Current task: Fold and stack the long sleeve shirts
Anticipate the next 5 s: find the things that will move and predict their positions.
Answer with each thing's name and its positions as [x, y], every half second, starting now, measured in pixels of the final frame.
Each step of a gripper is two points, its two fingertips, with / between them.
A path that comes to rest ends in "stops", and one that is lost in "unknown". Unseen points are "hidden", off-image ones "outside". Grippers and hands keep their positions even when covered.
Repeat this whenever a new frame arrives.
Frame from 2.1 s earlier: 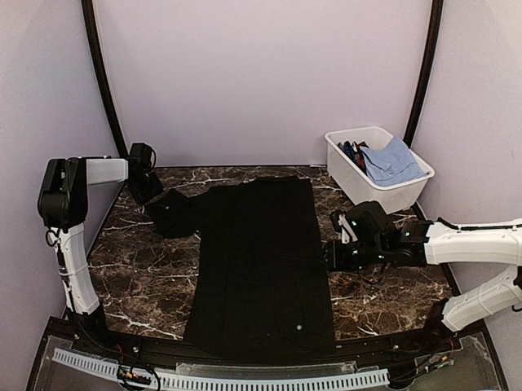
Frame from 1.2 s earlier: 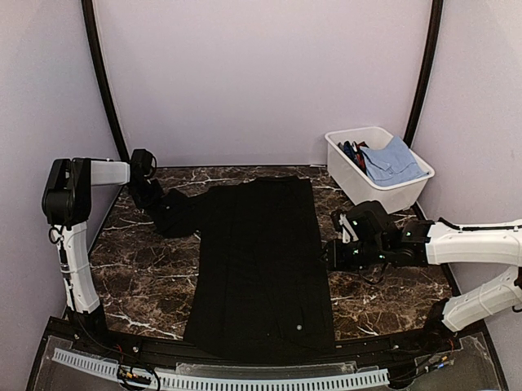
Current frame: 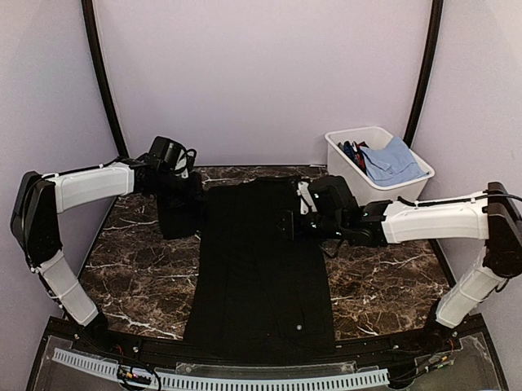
black long sleeve shirt: [253, 262] [253, 263] [254, 263] [254, 263] [257, 265] [259, 264] [260, 262] [261, 262] [262, 262] [264, 260] [271, 253]
robot's left gripper: [207, 198]/[208, 198] [223, 202]/[223, 202] [228, 204]/[228, 204] [219, 202]/[229, 195] [187, 233]/[201, 225] [174, 309]/[188, 305] [175, 336]/[185, 335] [179, 334]/[189, 333] [186, 330]/[190, 330] [193, 316]/[194, 316] [229, 308]/[229, 308]
robot's right gripper: [273, 226]/[284, 225] [223, 220]/[240, 214] [212, 218]/[226, 215] [225, 216]/[225, 216] [246, 193]/[246, 193] [261, 175]/[261, 175] [263, 167]/[263, 167] [266, 161]/[266, 161] [267, 158]/[267, 158] [268, 144]/[268, 144] [294, 129]/[294, 129]

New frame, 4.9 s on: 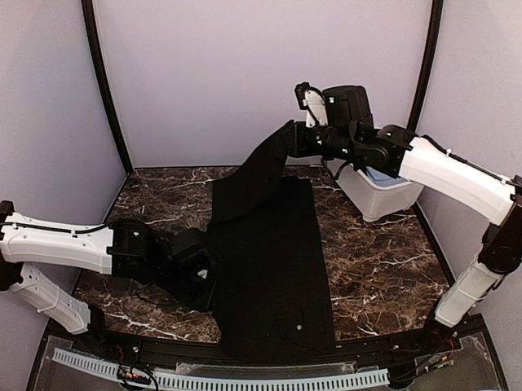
black long sleeve shirt: [268, 254] [276, 254] [279, 257] [280, 259] [280, 259] [280, 260] [280, 260] [280, 261] [279, 265] [279, 271] [279, 273]
robot's left gripper: [218, 306]/[218, 306] [244, 319]/[245, 319] [250, 328]/[251, 328] [252, 330]/[259, 334] [252, 273]/[261, 274] [268, 236]/[273, 235] [273, 229]/[278, 227] [273, 209]/[276, 208] [281, 213]/[283, 212] [285, 206]/[287, 204] [257, 206]/[261, 203]
robot's right gripper: [284, 135]/[284, 135] [323, 129]/[323, 129] [325, 137]/[325, 137] [322, 139]/[322, 139] [320, 130]/[320, 130] [317, 142]/[317, 142] [317, 173]/[317, 173] [318, 147]/[318, 147] [301, 156]/[301, 156] [281, 207]/[281, 207] [259, 253]/[259, 253]

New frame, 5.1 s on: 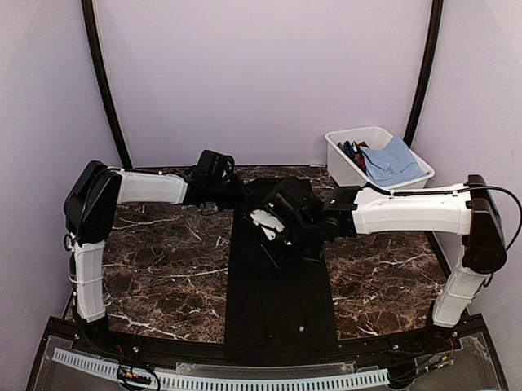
robot's left gripper: [246, 199]/[252, 195] [227, 197]/[235, 192] [222, 211]/[231, 207] [218, 233]/[227, 229] [222, 241]/[230, 237] [231, 233]/[239, 229] [241, 224]/[249, 220] [228, 234]/[235, 231] [222, 244]/[230, 241] [217, 243]/[225, 240] [209, 238]/[217, 235]
robot's right gripper: [257, 264]/[257, 264] [254, 276]/[255, 275] [257, 313]/[265, 304] [258, 279]/[273, 271] [271, 223]/[279, 223] [273, 215]/[279, 216] [280, 218]/[285, 220] [269, 199]/[274, 201] [261, 210]/[265, 212] [259, 203]/[266, 204] [256, 224]/[274, 222]

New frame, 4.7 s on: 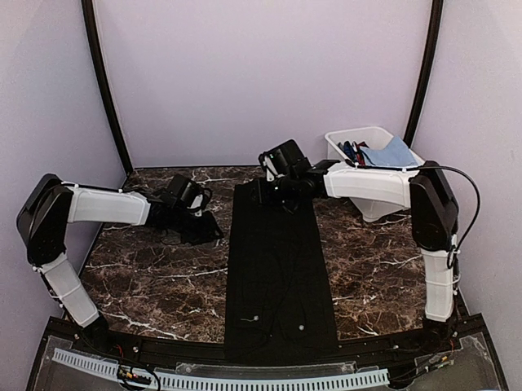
black long sleeve shirt: [278, 273] [278, 272] [272, 267] [263, 257] [263, 252] [258, 249] [250, 243] stops
robot's left gripper: [214, 239]/[223, 236] [207, 239]/[215, 235] [207, 241]/[215, 238] [207, 241]/[215, 238] [233, 254]/[240, 250] [224, 258]/[232, 254] [217, 249]/[226, 245] [192, 277]/[202, 273] [193, 288]/[204, 282] [197, 287]/[208, 281] [197, 287]/[209, 280]
robot's right gripper: [250, 199]/[262, 199] [263, 235]/[283, 232] [258, 240]/[278, 237] [245, 218]/[265, 218] [242, 210]/[266, 211] [260, 207]/[287, 209] [280, 249]/[303, 250] [293, 277]/[310, 279] [292, 283]/[306, 285] [289, 287]/[302, 290] [287, 286]/[299, 290]

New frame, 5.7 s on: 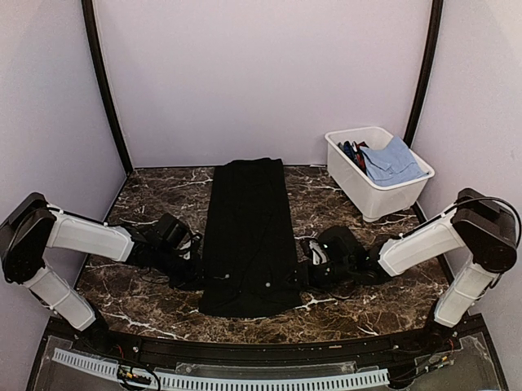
black long sleeve shirt: [250, 243] [249, 243] [247, 255] [245, 252] [245, 231] [246, 224] [248, 245] [247, 245] [248, 241] stops
robot's left gripper: [208, 287]/[214, 284] [211, 289]/[212, 288] [207, 304]/[208, 303] [206, 298]/[207, 298] [215, 252]/[215, 252] [217, 251]/[217, 251] [208, 277]/[208, 277] [208, 270]/[208, 269] [211, 266]/[211, 265] [209, 266]/[216, 258] [206, 258]/[217, 246]
robot's right gripper: [282, 284]/[293, 288] [286, 289]/[286, 289] [289, 301]/[289, 301] [284, 292]/[284, 292] [276, 236]/[276, 236] [275, 244]/[275, 244] [280, 271]/[280, 271] [278, 269]/[278, 269] [280, 261]/[280, 261] [275, 254]/[279, 257] [272, 248]/[286, 255]

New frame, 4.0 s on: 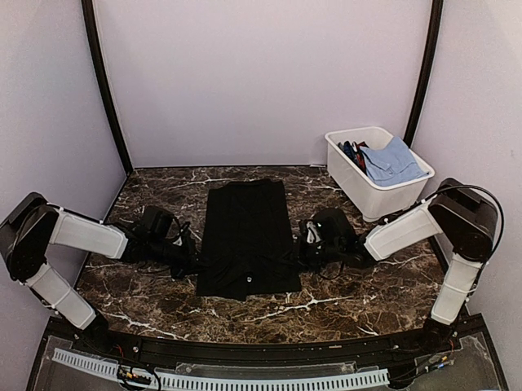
black long sleeve shirt: [248, 241] [248, 240] [248, 240] [250, 236] [251, 235] [251, 235] [251, 235] [251, 235] [251, 234] [250, 232] [252, 229]
robot's left gripper: [211, 266]/[212, 266] [208, 266]/[216, 257] [207, 257]/[217, 246] [208, 250]/[217, 239] [199, 251]/[210, 240] [202, 277]/[215, 269] [213, 278]/[223, 272] [221, 269]/[225, 267] [224, 260]/[225, 260] [217, 237]/[218, 236] [220, 230]/[226, 225]
robot's right gripper: [280, 260]/[280, 260] [274, 254]/[280, 258] [272, 247]/[286, 255] [275, 236]/[289, 244] [275, 238]/[292, 248] [281, 241]/[299, 249] [287, 249]/[305, 252] [285, 260]/[301, 259] [287, 244]/[290, 244] [276, 223]/[276, 223] [281, 223]/[294, 223]

